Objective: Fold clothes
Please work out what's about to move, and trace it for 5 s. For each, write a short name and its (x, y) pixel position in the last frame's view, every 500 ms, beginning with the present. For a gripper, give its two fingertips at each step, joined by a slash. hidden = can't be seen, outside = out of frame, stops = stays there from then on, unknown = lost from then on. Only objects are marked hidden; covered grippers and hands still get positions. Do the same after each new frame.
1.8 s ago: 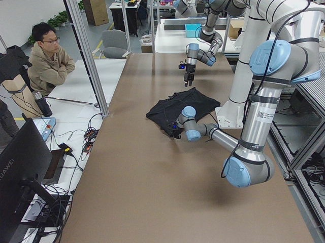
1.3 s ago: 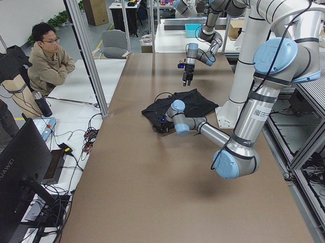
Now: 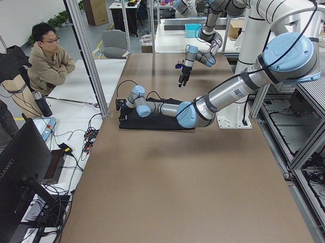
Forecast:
black T-shirt: (156, 115) (156, 115) (156, 115) (156, 115) (156, 115) (156, 115) (156, 115) (157, 114) (160, 113) (162, 112) (163, 112)
left gripper: (119, 121)/(121, 120) (118, 123)/(120, 122) (116, 125)/(119, 123) (118, 126)/(121, 124) (121, 126)/(123, 125) (122, 126)/(123, 125) (122, 126)/(123, 125) (123, 126)/(124, 125) (124, 126)/(125, 125) stops
right gripper: (179, 87)/(184, 86) (182, 95)/(186, 95) (184, 102)/(189, 103) (186, 105)/(190, 105) (189, 107)/(192, 106) (188, 106)/(191, 106) (188, 106)/(190, 106) (188, 105)/(190, 105) (190, 101)/(192, 101) (191, 99)/(193, 99) (191, 97)/(193, 97)

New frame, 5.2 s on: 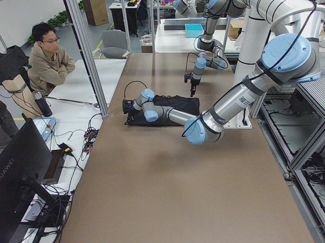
left gripper: (124, 125)/(127, 123) (125, 123)/(128, 121) (126, 121)/(129, 119) (127, 121)/(129, 119) (127, 120)/(130, 118) (127, 120)/(130, 118) (128, 119)/(130, 117) (147, 121)/(149, 119) (179, 125)/(181, 122) (194, 127)/(195, 124) (202, 128)/(202, 125)

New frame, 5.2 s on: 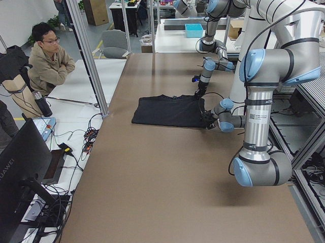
black T-shirt: (169, 111) (170, 111) (171, 109) (171, 108) (164, 108) (160, 109) (155, 110) stops
left gripper: (205, 129)/(205, 125) (204, 125)/(204, 124) (203, 118)/(204, 117) (199, 111)/(200, 110) (177, 106)/(178, 105) (153, 108)/(154, 107) (136, 114)/(138, 112) (131, 121)/(134, 119) (128, 129)/(134, 128) (129, 155)/(131, 154) (131, 184)/(129, 181)
right gripper: (196, 99)/(198, 99) (196, 98)/(198, 98) (197, 94)/(198, 94) (195, 89)/(197, 89) (181, 86)/(182, 86) (162, 88)/(163, 88) (145, 91)/(147, 91) (141, 88)/(143, 89) (145, 85)/(147, 84) (148, 70)/(151, 69) (151, 54)/(154, 53)

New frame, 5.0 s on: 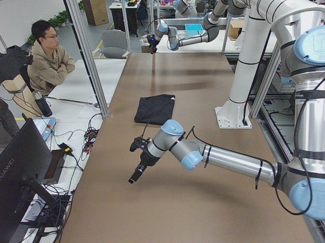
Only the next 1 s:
left gripper: (131, 183)/(129, 181) (136, 208)/(133, 205) (141, 233)/(138, 229)
right gripper: (151, 54)/(154, 53) (155, 47)/(158, 46) (158, 40)/(161, 38)

